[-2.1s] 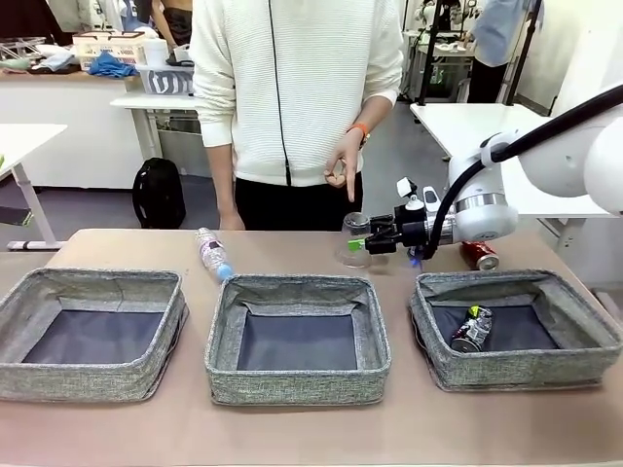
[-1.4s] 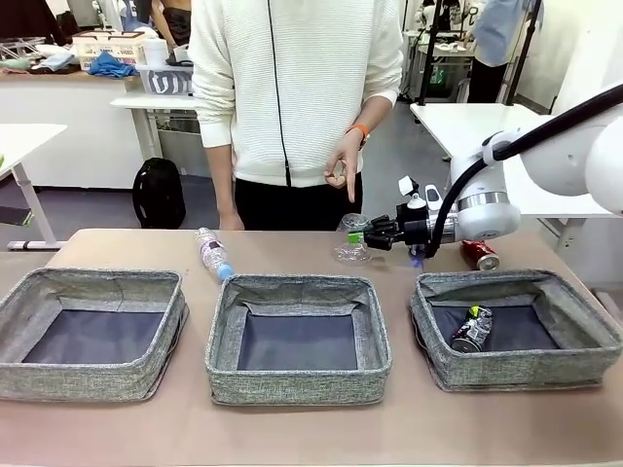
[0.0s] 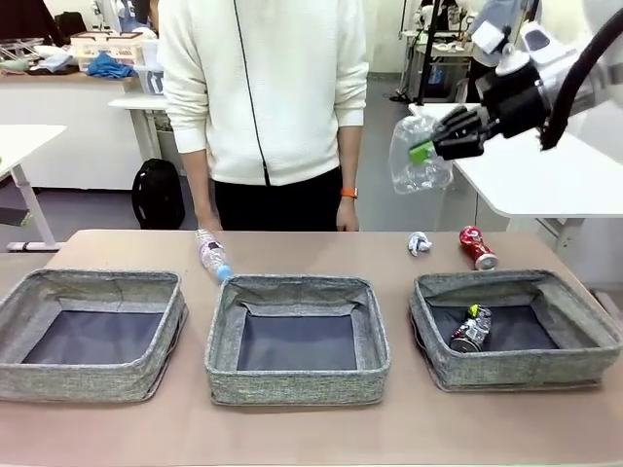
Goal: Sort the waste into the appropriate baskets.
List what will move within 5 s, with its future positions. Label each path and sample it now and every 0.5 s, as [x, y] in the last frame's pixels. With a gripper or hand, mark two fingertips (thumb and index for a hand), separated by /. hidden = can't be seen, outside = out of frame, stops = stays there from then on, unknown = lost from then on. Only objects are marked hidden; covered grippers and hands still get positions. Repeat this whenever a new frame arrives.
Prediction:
clear plastic cup: [421, 155] [418, 175] [430, 190] [442, 190] [367, 183] [327, 154] [302, 118] [279, 90] [271, 90] stops
hand on the left: [222, 238]/[214, 253] [222, 238]/[214, 253] [231, 239]/[223, 254] [245, 239]/[237, 254] stops
hand on the right: [339, 233]/[347, 246] [340, 235]/[347, 247] [343, 237]/[350, 250] [351, 240]/[357, 253] [353, 241]/[359, 255] [352, 241]/[358, 255] [351, 241]/[357, 255] [351, 241]/[357, 255] [351, 241]/[357, 255] [348, 239]/[354, 253] [328, 225]/[338, 246]
robot's right gripper: [412, 155]/[413, 158] [407, 175]/[408, 178] [414, 191]/[412, 192] [450, 196]/[443, 199] [346, 171]/[338, 174] [345, 164]/[336, 167] [333, 135]/[321, 134] [295, 91]/[282, 88] [289, 92]/[277, 90] stops

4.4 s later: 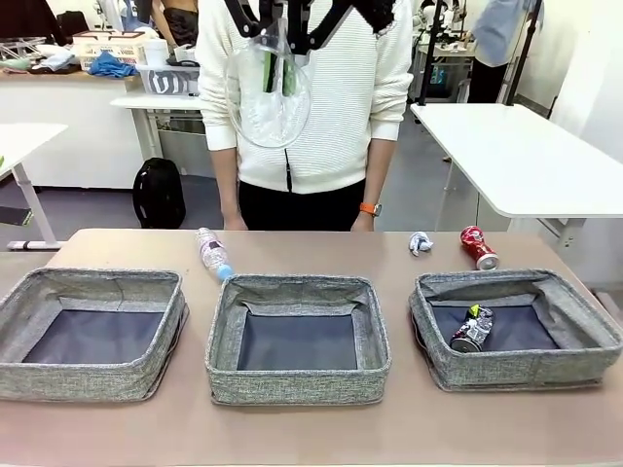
clear plastic cup: [269, 90] [269, 90] [269, 90] [269, 90] [282, 177] [294, 265] [304, 335] [300, 338] [296, 340] [295, 343] [296, 346]
hand on the left: [245, 240]/[237, 255] [245, 240]/[237, 255] [244, 240]/[236, 255] [243, 240]/[235, 255] [243, 240]/[234, 255] [243, 240]/[234, 255] [242, 240]/[234, 255] [242, 240]/[234, 255] [242, 240]/[234, 255] [237, 240]/[229, 255] [229, 240]/[221, 254]
hand on the right: [351, 241]/[357, 255] [332, 228]/[341, 247] [313, 215]/[325, 239] [294, 201]/[310, 232] [294, 202]/[309, 232] [293, 203]/[309, 233] [293, 203]/[309, 233] [293, 203]/[309, 233] [293, 203]/[309, 233] [309, 211]/[323, 235] [337, 224]/[347, 240]
robot's right gripper: [289, 92]/[276, 90] [289, 92]/[276, 90] [289, 92]/[276, 90] [289, 92]/[276, 90] [286, 136]/[274, 135] [312, 302]/[302, 301] [308, 322]/[300, 319] [318, 318]/[293, 310] [326, 319]/[286, 306] [331, 313]/[277, 291] [353, 253]/[323, 195]

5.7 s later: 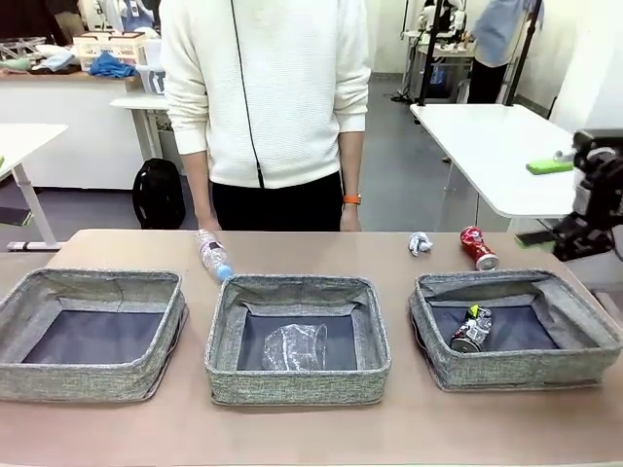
hand on the left: [221, 239]/[213, 254] [233, 239]/[225, 254] [243, 239]/[236, 254] [249, 239]/[241, 254] [247, 240]/[239, 254] [245, 240]/[236, 255] stops
hand on the right: [342, 237]/[349, 250] [345, 239]/[352, 252] [351, 240]/[357, 253] [366, 226]/[372, 238] [384, 201]/[398, 218] [387, 195]/[414, 220] stops
robot's right gripper: [520, 240]/[527, 173] [518, 243]/[525, 175] [518, 242]/[525, 175] [518, 242]/[525, 175] [518, 242]/[525, 175] [518, 242]/[524, 175] [501, 243]/[487, 192] [495, 243]/[455, 215] [493, 244]/[450, 224] [465, 242]/[425, 237] [451, 237]/[416, 239]

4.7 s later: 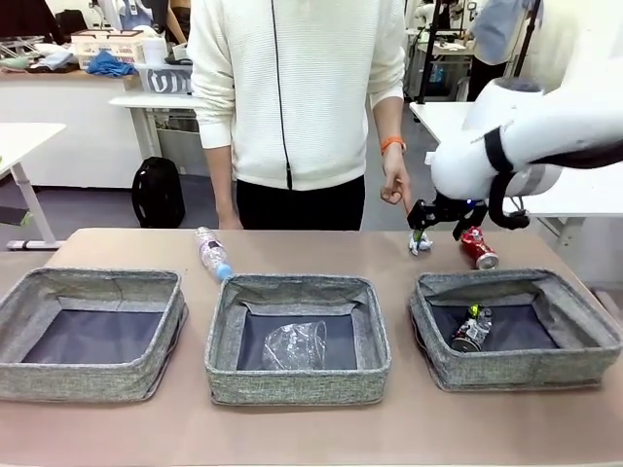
crumpled white paper ball: [420, 243] [420, 243] [420, 243] [420, 243] [419, 244] [418, 244] [429, 239] [453, 237] [474, 250] [474, 217] [404, 114]
hand on the left: [242, 240]/[234, 255] [243, 240]/[234, 255] [243, 240]/[235, 255] [243, 240]/[235, 255] [243, 240]/[235, 255] [243, 240]/[234, 255] [239, 240]/[230, 255] [230, 240]/[222, 255] [219, 240]/[211, 254] [214, 239]/[207, 253] [226, 239]/[218, 254]
hand on the right: [385, 195]/[412, 220] [384, 195]/[411, 220] [384, 196]/[410, 221] [384, 197]/[410, 222] [383, 196]/[409, 221] [381, 195]/[408, 220] [374, 196]/[392, 214] [359, 207]/[365, 216] [344, 228]/[351, 240] [339, 237]/[347, 250] [346, 240]/[352, 253]
robot's right gripper: [455, 239]/[418, 238] [447, 241]/[413, 241] [429, 248]/[398, 242] [426, 247]/[403, 242] [423, 247]/[411, 245] [417, 246]/[413, 245] [422, 245]/[417, 244] [473, 247]/[467, 245] [485, 262]/[477, 260] [476, 235]/[468, 233] [440, 130]/[428, 130]

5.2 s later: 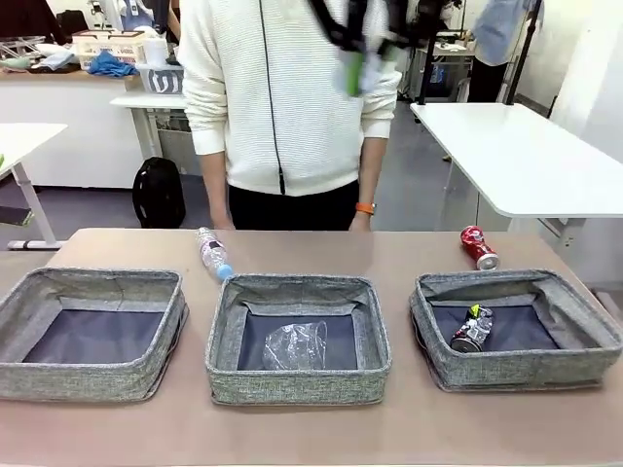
crumpled white paper ball: [359, 68] [327, 63] [294, 57] [291, 56] [291, 56] [291, 56] [291, 56] [285, 59] [242, 89] [101, 201] [93, 239]
hand on the left: [234, 239]/[226, 254] [241, 239]/[234, 253] [249, 238]/[242, 253] [249, 238]/[242, 253] [249, 237]/[241, 252] [221, 229]/[192, 244] [193, 220]/[143, 236] [189, 218]/[134, 235] stops
robot's left gripper: outside/[23, 217] outside/[23, 217] outside/[23, 217] outside/[23, 217] outside/[23, 217] outside/[23, 217] outside/[23, 217] outside/[23, 217] outside/[1, 240] outside outside
robot's right gripper: [375, 95]/[363, 95] [307, 82]/[294, 81] [306, 83]/[293, 82] [303, 83]/[290, 82] [303, 82]/[290, 82] [303, 82]/[290, 82] [303, 82]/[290, 82] [303, 82]/[290, 82] [241, 103]/[229, 102] [97, 235]/[86, 236] [89, 320]/[80, 321]

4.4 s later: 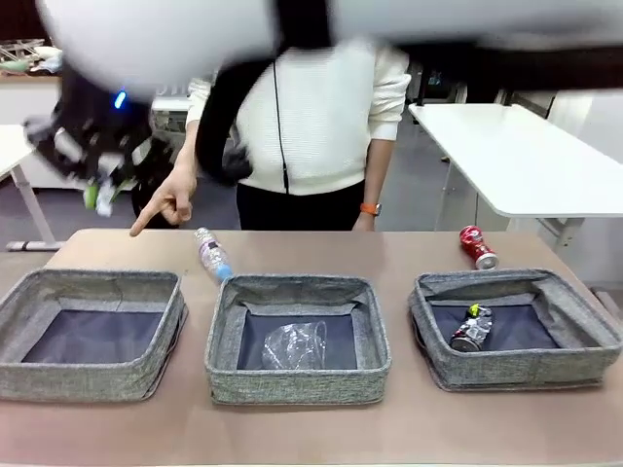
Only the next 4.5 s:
crumpled white paper ball: [102, 194] [95, 231] [88, 269] [99, 324] [131, 348] [138, 347] stops
hand on the left: [186, 219]/[131, 234] [186, 219]/[132, 234] [186, 219]/[132, 234] [186, 219]/[132, 234] [187, 220]/[138, 235] [223, 216]/[200, 230] [233, 226]/[225, 240] [223, 237]/[215, 251] [231, 239]/[224, 254] [249, 239]/[241, 254]
hand on the right: [352, 241]/[358, 255] outside outside outside outside [329, 238]/[337, 252] [328, 238]/[336, 251] [329, 237]/[337, 251] [340, 239]/[346, 253] [355, 242]/[360, 255]
robot's left gripper: outside outside outside outside outside outside outside outside outside [13, 185]/[35, 235]
robot's right gripper: [108, 201]/[97, 201] [97, 316]/[88, 318] [89, 298]/[69, 300] [101, 295]/[59, 300] [112, 291]/[49, 298] [122, 279]/[57, 283] [249, 219]/[175, 211] [469, 223]/[399, 200] [457, 205]/[405, 163] [577, 223]/[588, 153]

